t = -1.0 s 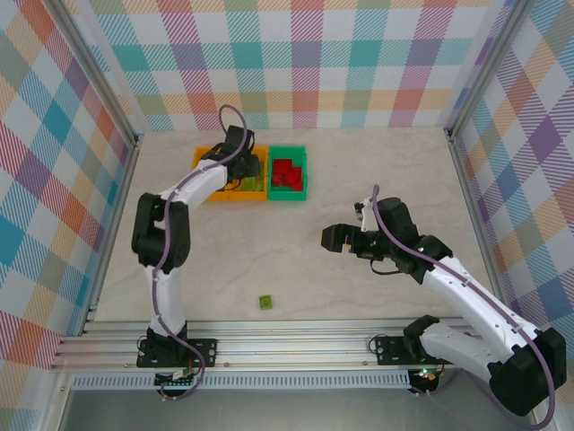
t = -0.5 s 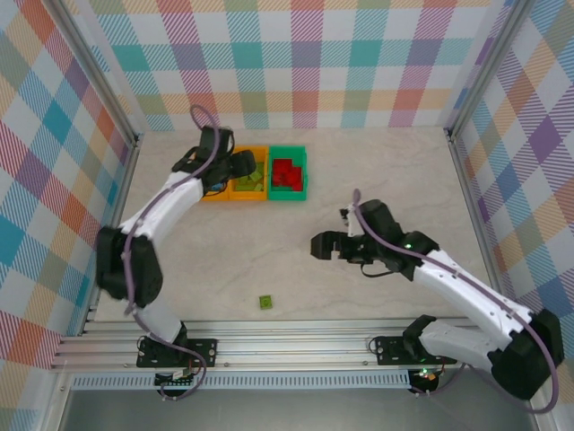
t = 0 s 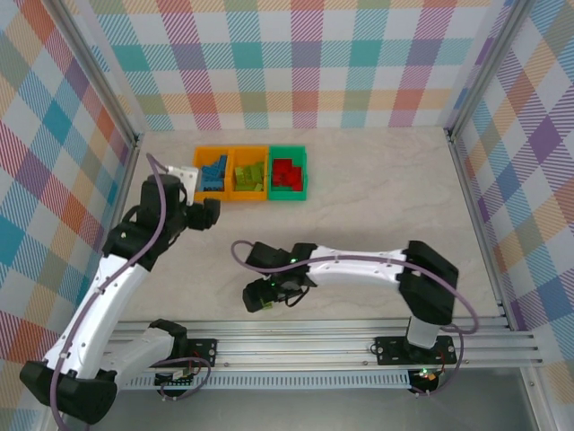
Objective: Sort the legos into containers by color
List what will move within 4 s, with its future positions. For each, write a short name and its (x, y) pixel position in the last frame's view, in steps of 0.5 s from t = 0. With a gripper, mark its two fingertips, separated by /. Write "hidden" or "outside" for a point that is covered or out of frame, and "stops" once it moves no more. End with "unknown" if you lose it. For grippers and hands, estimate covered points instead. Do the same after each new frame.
lime green lego brick: (265, 302) hidden hidden hidden hidden hidden (249, 182) stops
robot's left gripper: (186, 197)/(213, 202) (176, 210)/(209, 217) (179, 209)/(212, 217) (183, 214)/(216, 222) (184, 214)/(217, 222) (175, 213)/(211, 212) (162, 236)/(196, 232) (183, 219)/(213, 218) (185, 215)/(214, 213)
robot's right gripper: (253, 303)/(280, 293) (264, 305)/(276, 299) (263, 230)/(271, 229) (253, 186)/(261, 184) (246, 165)/(261, 161) (289, 197)/(314, 189) (387, 219)/(421, 222) (387, 209)/(417, 212) (383, 207)/(413, 209)

